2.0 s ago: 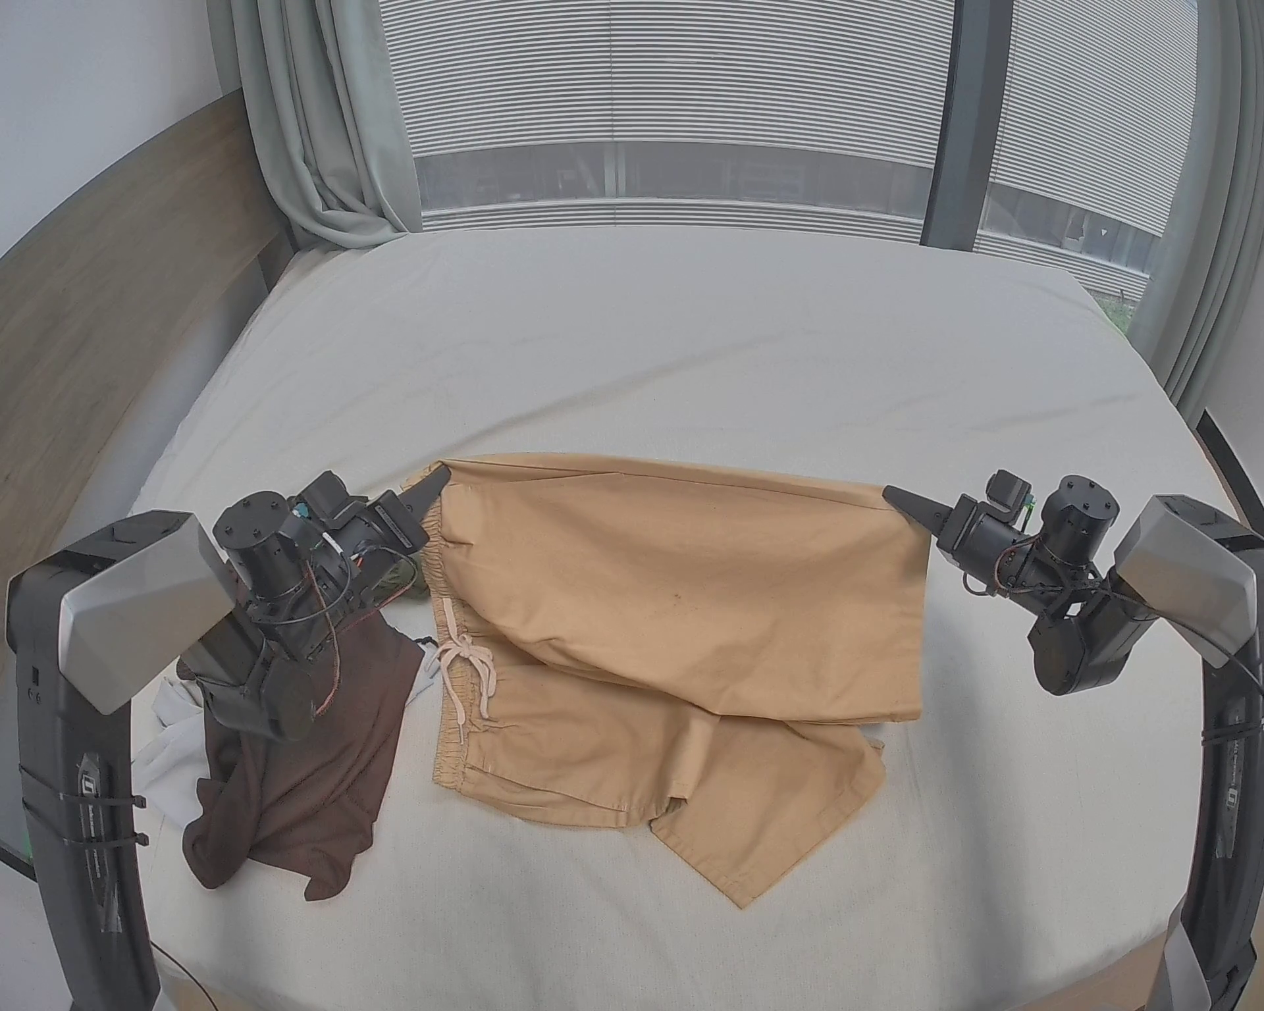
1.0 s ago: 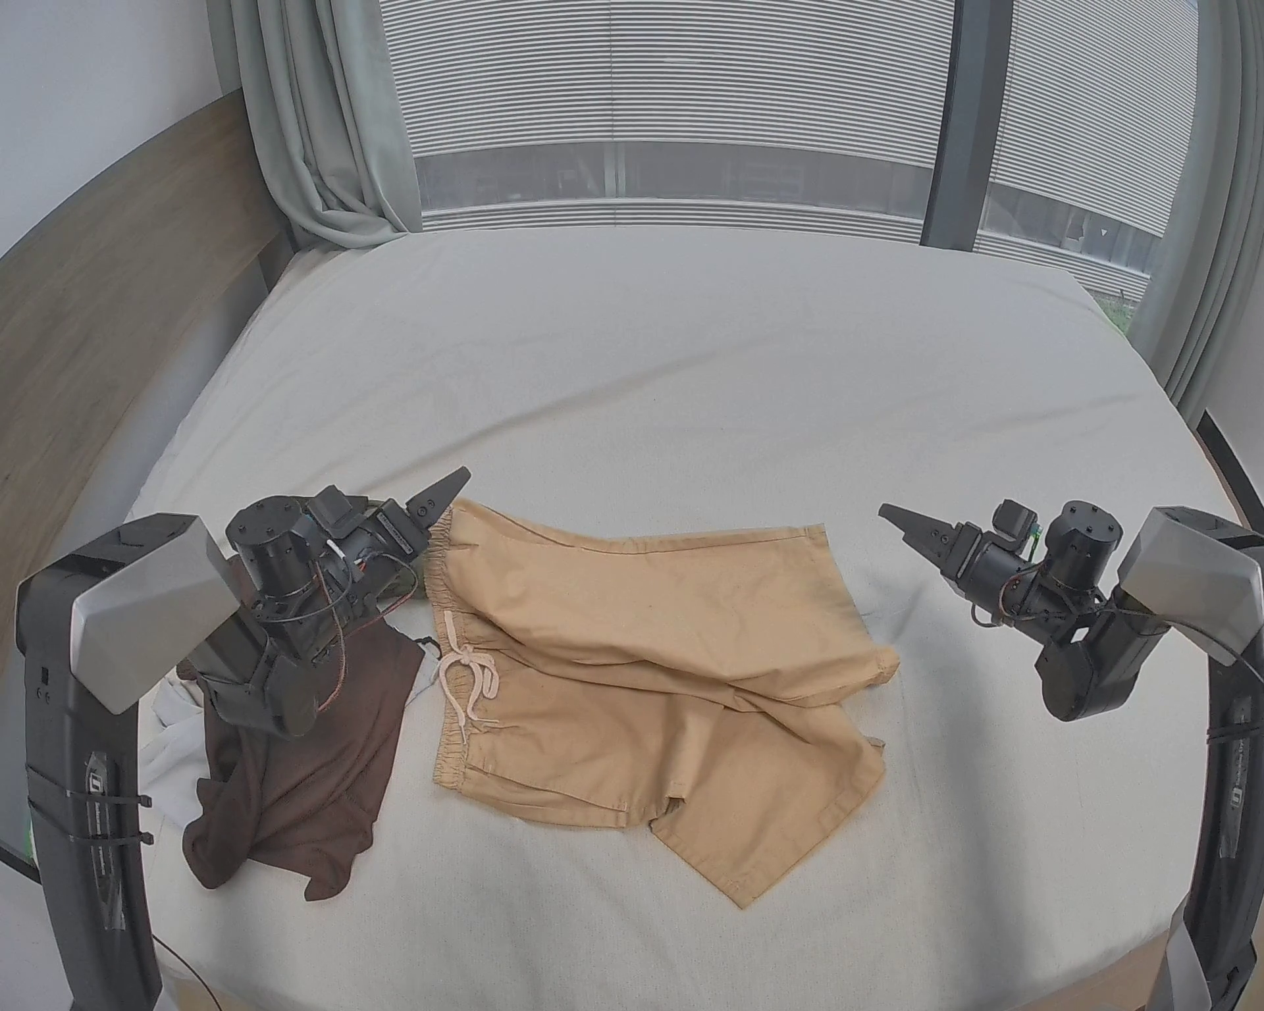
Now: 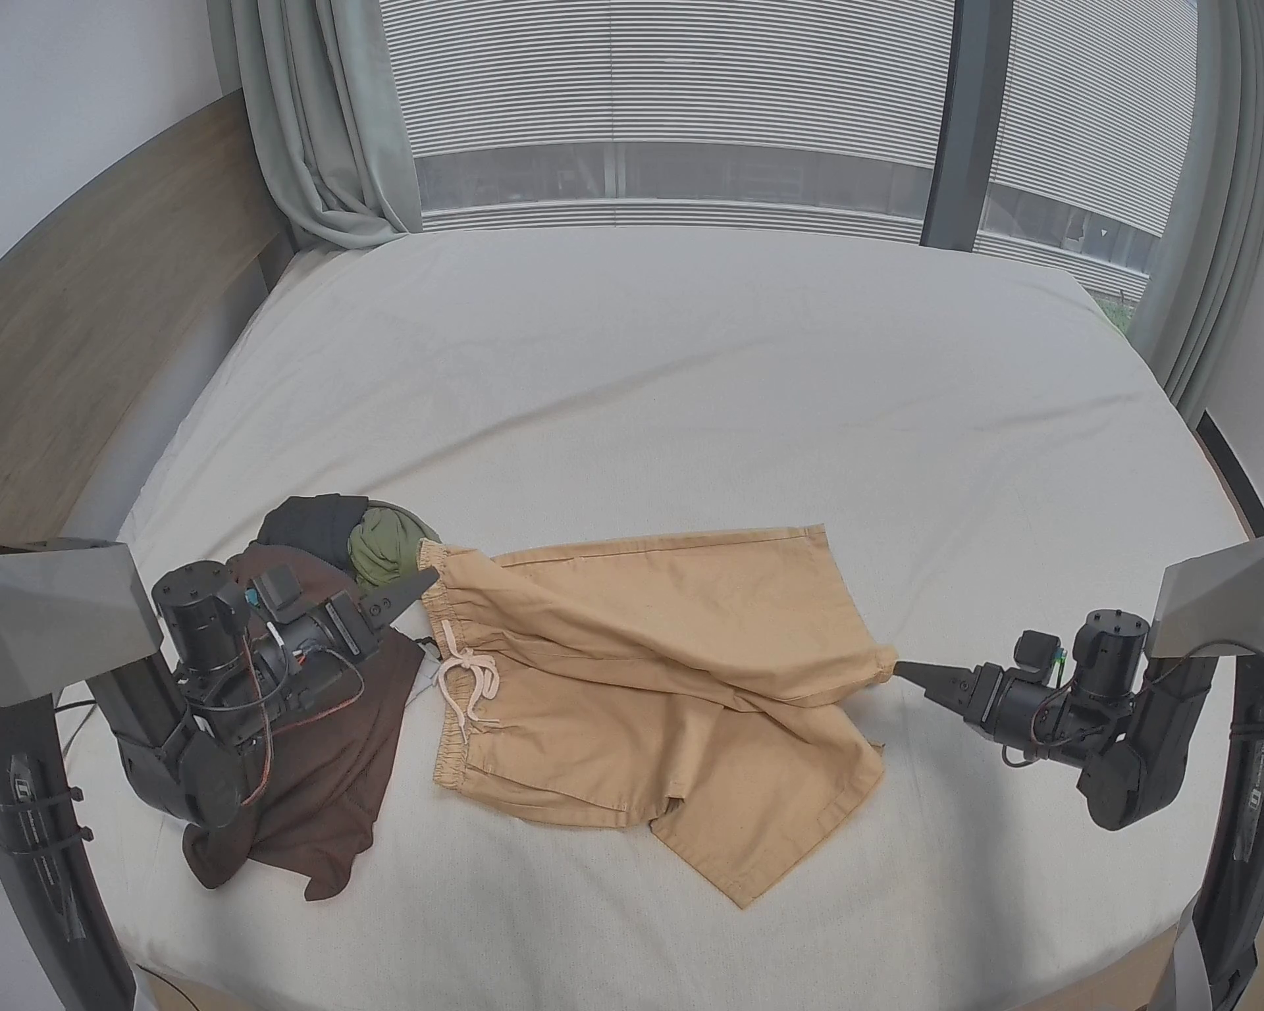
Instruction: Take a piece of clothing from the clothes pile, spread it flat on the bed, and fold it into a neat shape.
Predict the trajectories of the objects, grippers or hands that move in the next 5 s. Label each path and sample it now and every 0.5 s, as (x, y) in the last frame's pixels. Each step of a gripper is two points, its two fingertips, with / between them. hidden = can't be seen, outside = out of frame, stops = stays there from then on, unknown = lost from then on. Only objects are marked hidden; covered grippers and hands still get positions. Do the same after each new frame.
robot's left gripper: (385, 599)/(432, 571) (390, 620)/(436, 593) stops
robot's right gripper: (900, 662)/(931, 685) (886, 724)/(920, 748) (855, 732)/(899, 755) (827, 731)/(868, 762) (838, 684)/(871, 728) (850, 697)/(876, 730) (870, 720)/(872, 721) (863, 719)/(889, 742) (852, 725)/(893, 758) (863, 736)/(879, 750) (871, 740)/(873, 742)

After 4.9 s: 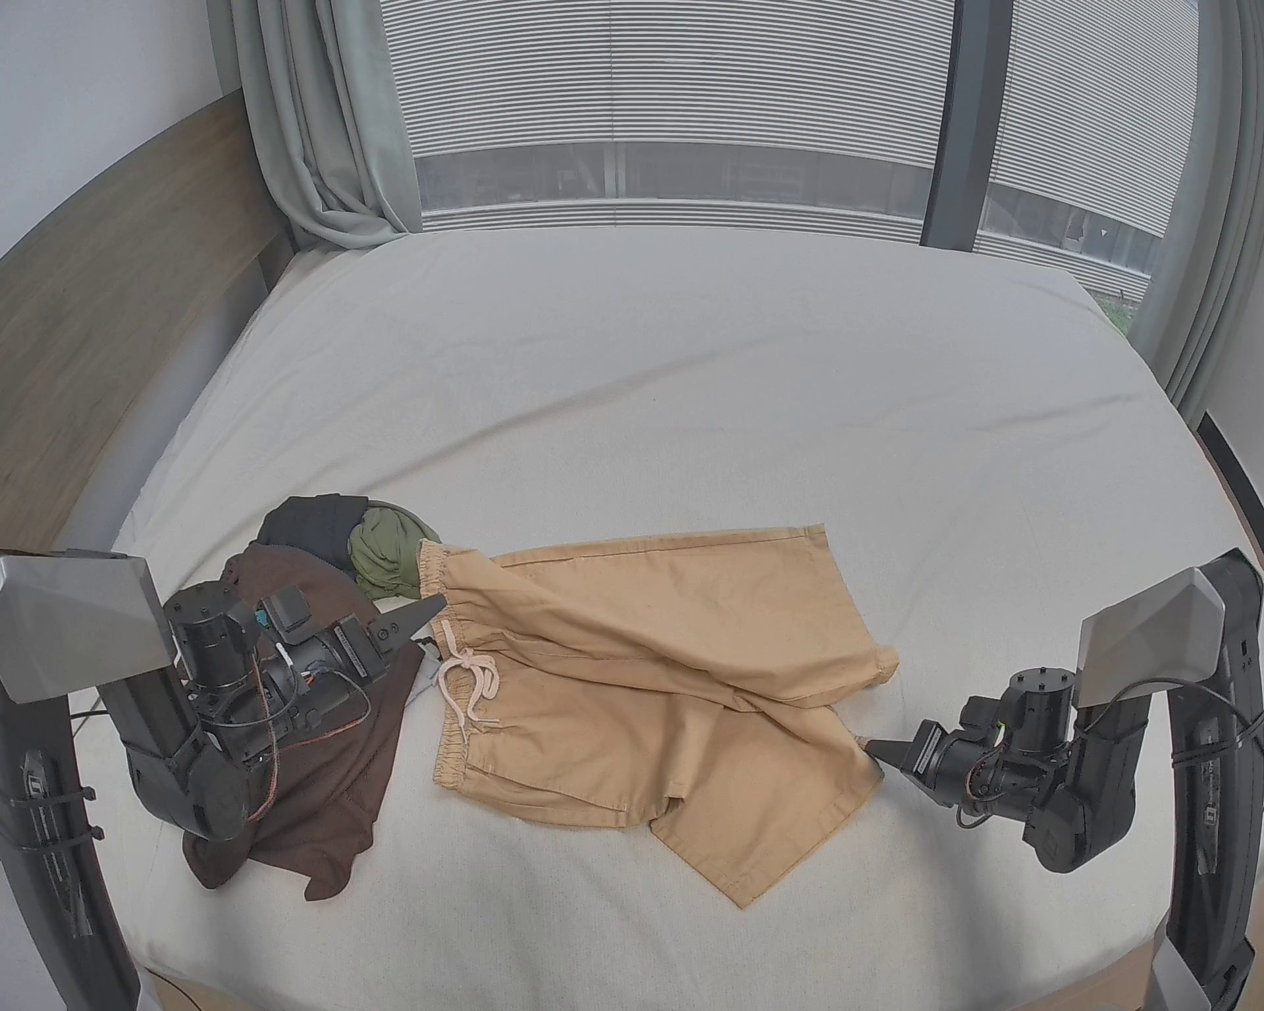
robot's left gripper: (393, 626)/(440, 600) (394, 626)/(441, 600) (393, 625)/(440, 598) (392, 623)/(439, 596) (390, 632)/(436, 605) (393, 674)/(445, 659) (402, 738)/(456, 724) (423, 759)/(478, 738) (439, 766)/(495, 747) (465, 759)/(470, 758) (464, 759)/(469, 757)
robot's right gripper: (870, 742)/(872, 744) (883, 719)/(885, 721) (898, 690)/(900, 692) (910, 668)/(911, 670) (913, 646)/(917, 649) (908, 594)/(945, 636) (877, 593)/(921, 629) (880, 584)/(924, 621) (880, 583)/(924, 620) (880, 596)/(926, 631) (857, 735)/(917, 747)

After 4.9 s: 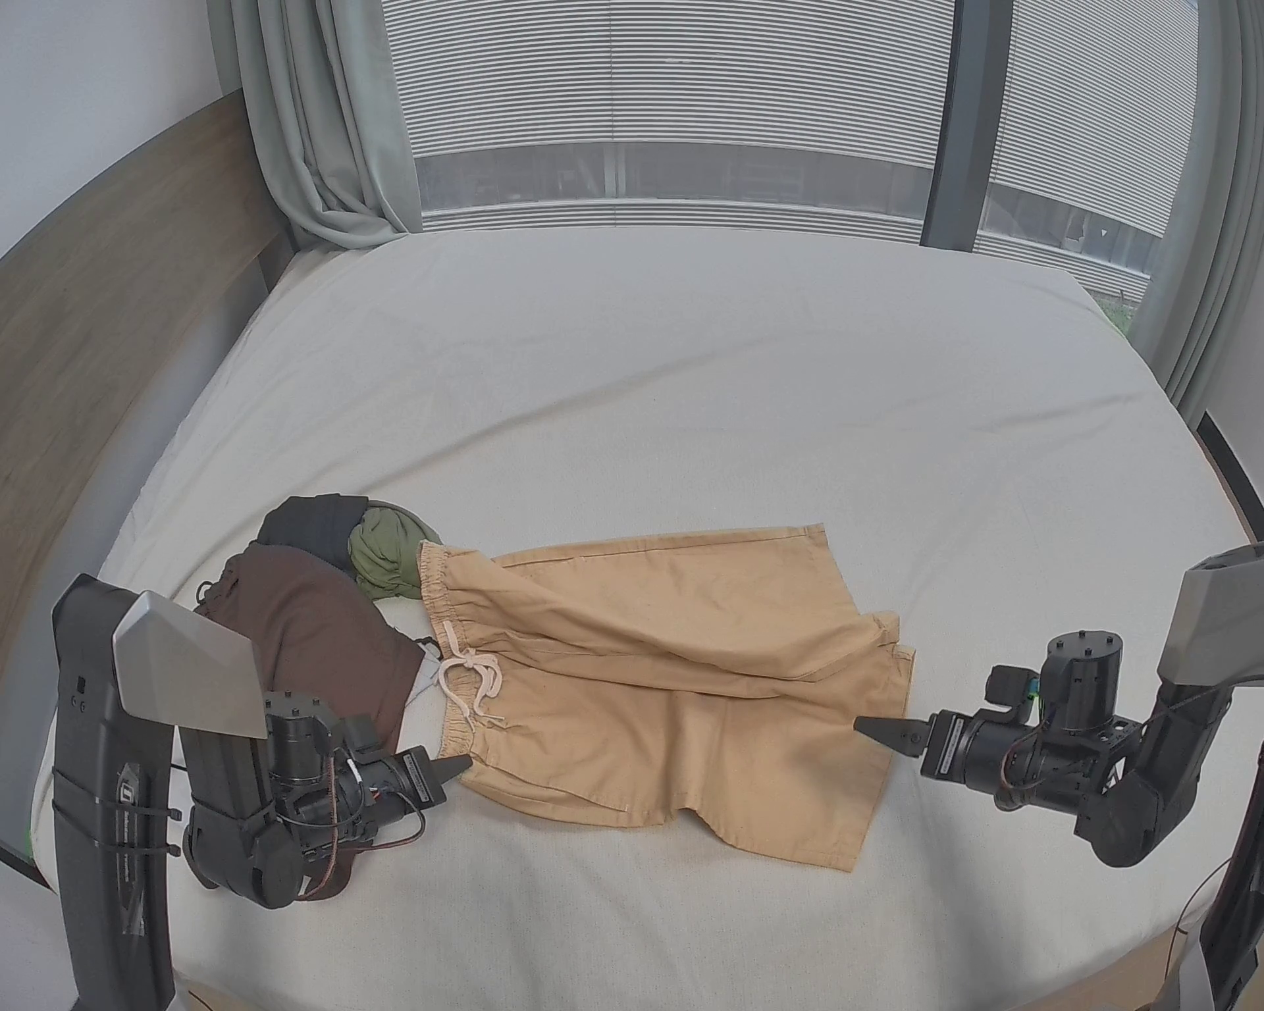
tan drawstring shorts: (671, 683) (671, 683) (671, 683) (671, 683) (671, 683) (670, 687) (667, 696) (657, 718) (654, 730) (654, 736) (654, 740)
robot's left gripper: (464, 759)/(469, 757) (464, 759)/(468, 757) (464, 759)/(468, 757) (464, 759)/(468, 758) (464, 759)/(469, 758) (464, 760)/(469, 759) (452, 774)/(456, 772) (411, 807)/(415, 806) (403, 846)/(407, 845) (400, 862)/(404, 862) (399, 877)/(404, 877)
robot's right gripper: (861, 715)/(920, 729) (844, 770)/(906, 778) (833, 837)/(899, 837) (801, 842)/(869, 849) (790, 835)/(855, 847) (828, 845)/(832, 846) (851, 857)/(855, 857) (867, 876)/(871, 876) (877, 874)/(881, 874) (886, 890)/(890, 890) (894, 899)/(898, 899)

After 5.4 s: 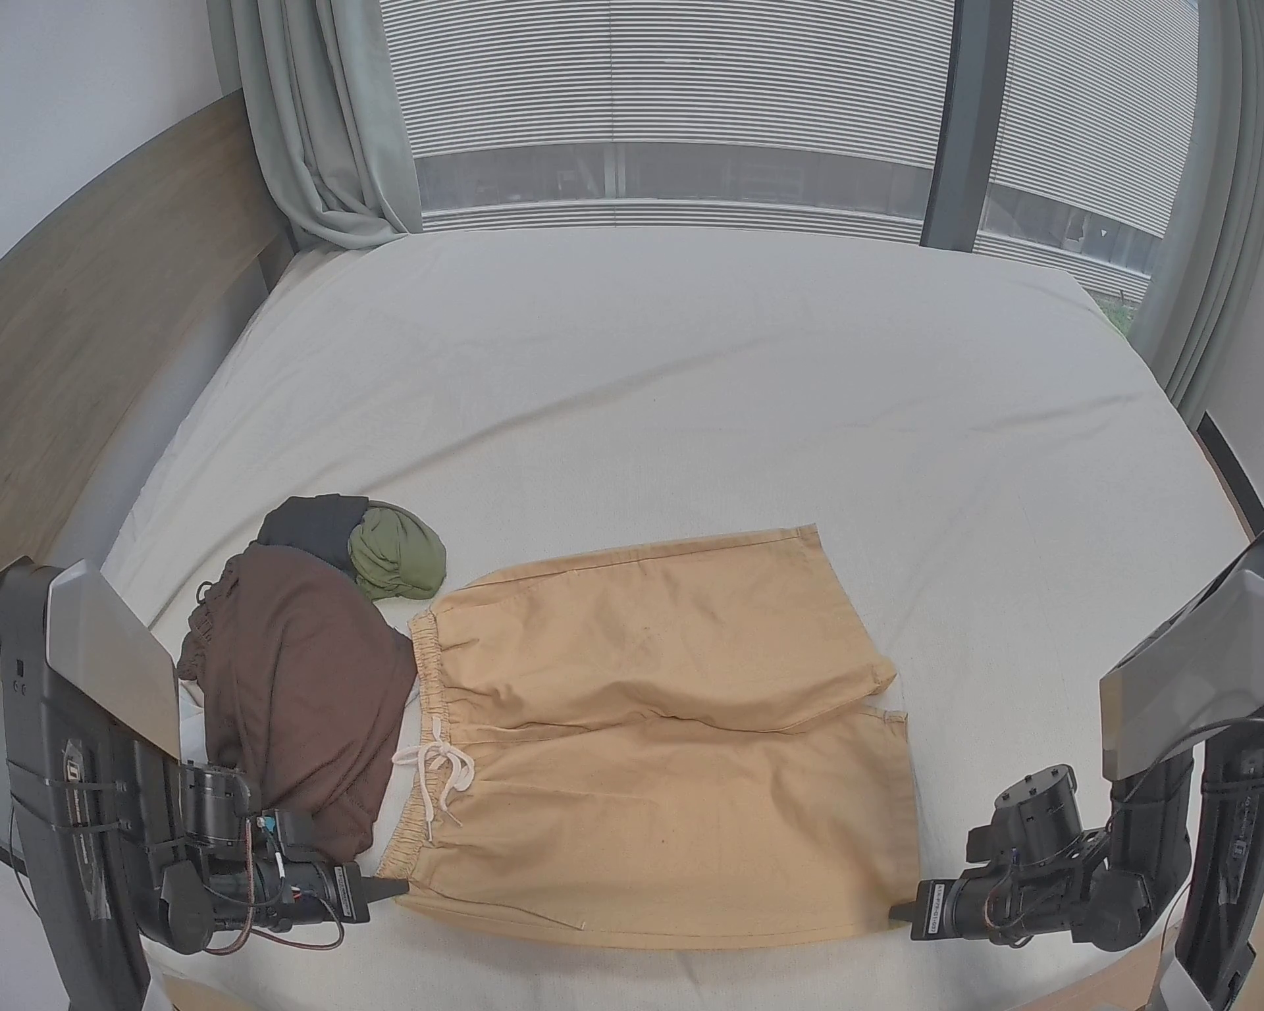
tan drawstring shorts: (654, 744) (652, 735) (650, 717) (651, 702) (653, 687) (655, 672) (656, 658) (659, 649) (662, 642) stops
robot's left gripper: (398, 884)/(402, 884) (396, 861)/(401, 861) (396, 801)/(400, 800) (407, 772)/(411, 771) (407, 751)/(411, 749) (404, 702)/(407, 699) (405, 667)/(408, 664) (403, 652)/(405, 649) (403, 651)/(405, 647) (403, 652)/(406, 648) (403, 634)/(406, 630)
robot's right gripper: (897, 907)/(902, 906) (889, 871)/(893, 871) (887, 825)/(891, 826) (896, 791)/(899, 792) (890, 735)/(893, 736) (897, 664)/(900, 665) (903, 648)/(906, 650) (915, 601)/(918, 603) (920, 553)/(923, 555) (929, 536)/(933, 539) (899, 544)/(902, 546)

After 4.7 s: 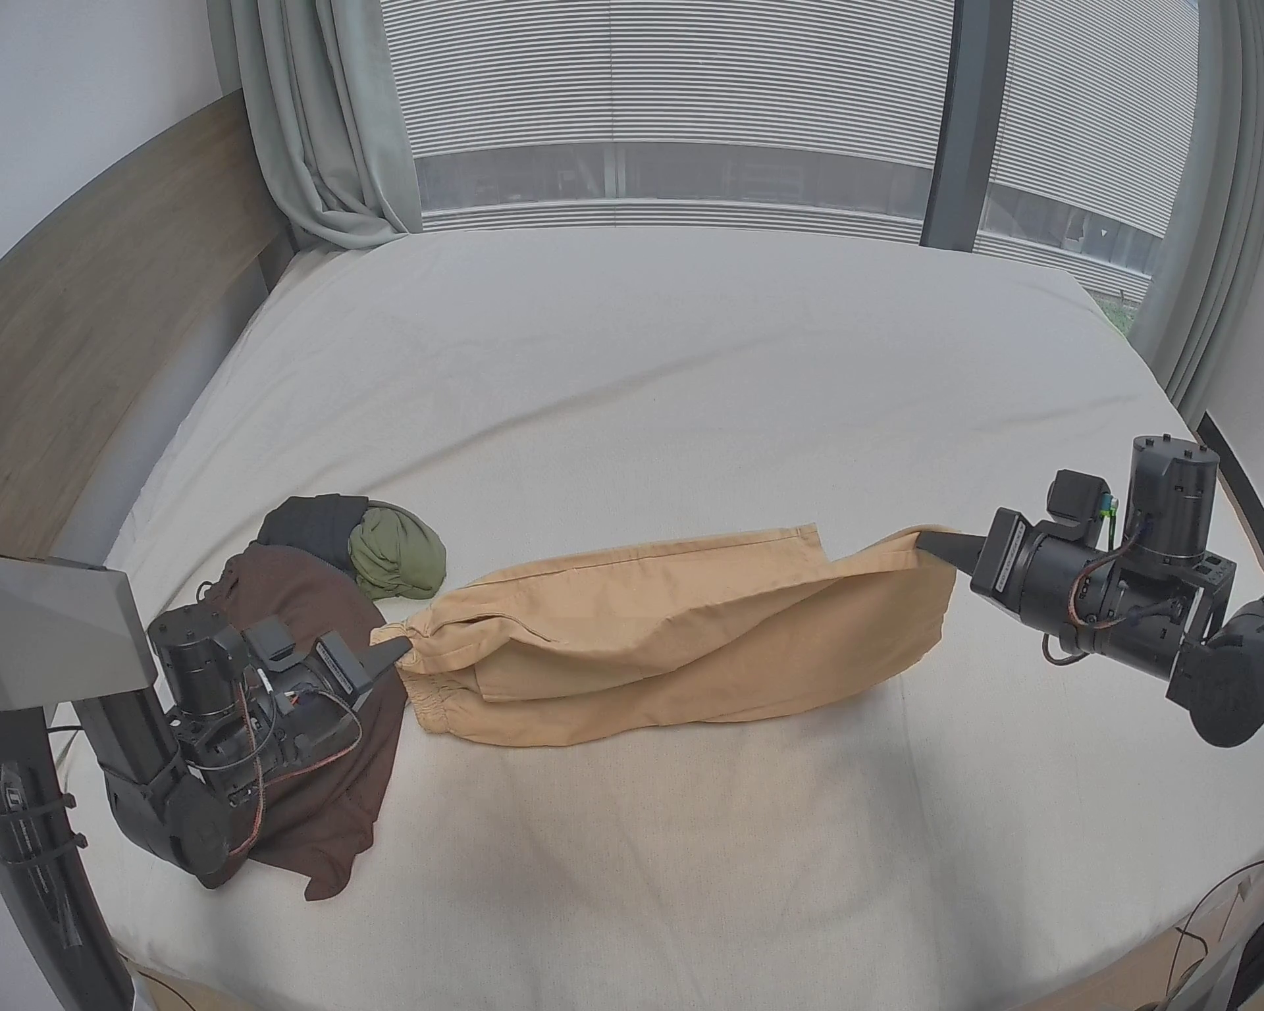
robot's left gripper: (403, 646)/(406, 642) (404, 623)/(406, 619) (406, 615)/(409, 612) (395, 613)/(397, 609) (392, 614)/(395, 610) (402, 615)/(405, 611) (398, 622)/(412, 602) (381, 623)/(413, 574) (379, 614)/(413, 564) (386, 623)/(433, 588) (384, 630)/(432, 594)
robot's right gripper: (924, 534)/(927, 536) (882, 540)/(886, 542) (866, 507)/(869, 510) (845, 496)/(848, 498) (831, 504)/(834, 507) (830, 506)/(834, 508) (829, 507)/(833, 510) (800, 485)/(855, 526) (825, 523)/(882, 563) (859, 552)/(909, 589) (859, 609)/(905, 641)

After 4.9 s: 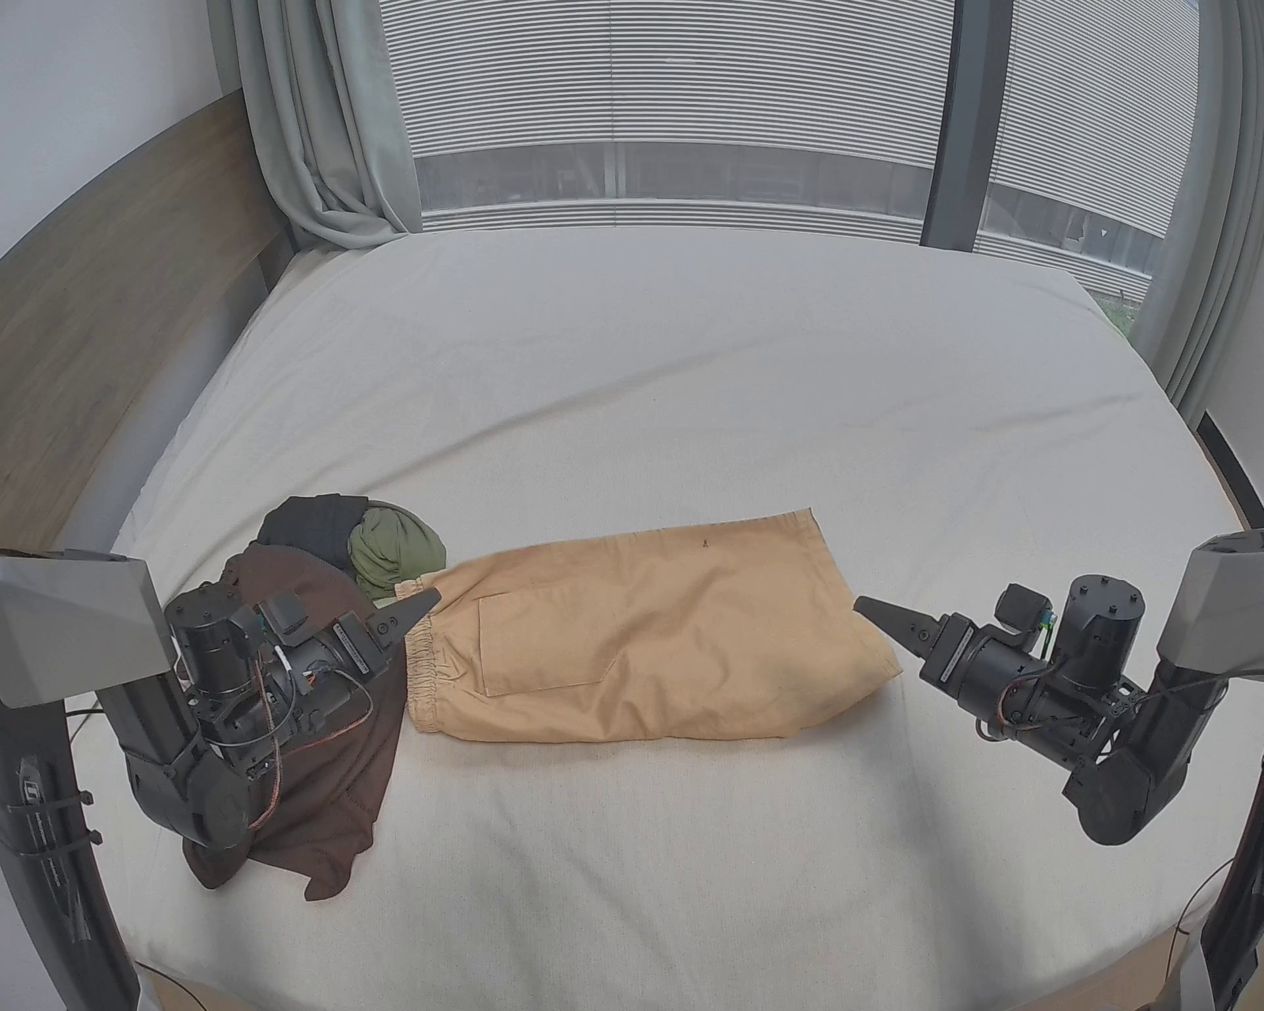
tan drawstring shorts: (650, 636) (650, 636) (650, 636) (650, 636) (650, 636) (650, 636) (664, 656) (679, 677) (695, 704) (708, 730) (709, 735)
robot's left gripper: (386, 629)/(434, 594) (375, 633)/(422, 597) (374, 632)/(421, 596) (375, 633)/(422, 597) (375, 632)/(422, 596) (376, 634)/(423, 598) (377, 635)/(424, 600) (378, 638)/(425, 603) (379, 641)/(426, 606) (386, 648)/(433, 614) (400, 661)/(446, 636)
robot's right gripper: (863, 598)/(908, 631) (851, 650)/(898, 681) (838, 671)/(884, 704) (812, 661)/(859, 693) (752, 673)/(802, 704) (740, 674)/(787, 704) (766, 691)/(769, 693) (793, 720)/(796, 722) (823, 780)/(826, 781) (834, 806)/(840, 807) (797, 853)/(865, 863)

